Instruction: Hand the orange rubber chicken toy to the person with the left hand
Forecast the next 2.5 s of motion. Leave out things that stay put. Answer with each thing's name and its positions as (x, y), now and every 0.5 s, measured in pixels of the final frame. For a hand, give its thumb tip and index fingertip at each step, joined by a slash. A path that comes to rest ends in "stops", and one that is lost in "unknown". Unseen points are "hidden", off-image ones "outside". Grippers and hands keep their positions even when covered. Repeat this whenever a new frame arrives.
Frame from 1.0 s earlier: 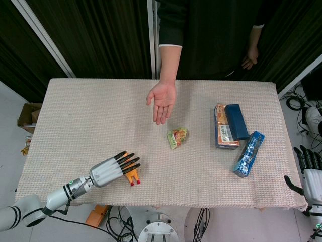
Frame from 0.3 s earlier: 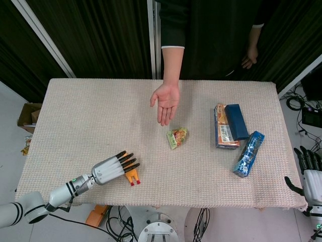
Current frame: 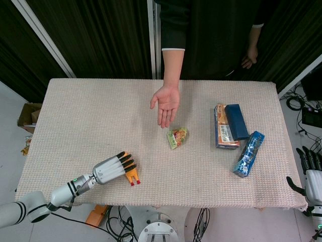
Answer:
orange rubber chicken toy: (130, 169) (129, 169) (129, 166) (139, 122) (151, 111) (154, 108)
left robot hand: (127, 172)/(136, 165) (127, 173)/(138, 168) (128, 169)/(137, 163) (137, 128)/(147, 116) (149, 117)/(159, 104) (138, 116)/(157, 89)
human hand on the left: (151, 108)/(159, 125) (150, 112)/(159, 129) (148, 112)/(157, 129) (144, 110)/(153, 127) (145, 106)/(149, 126) (144, 106)/(151, 123)

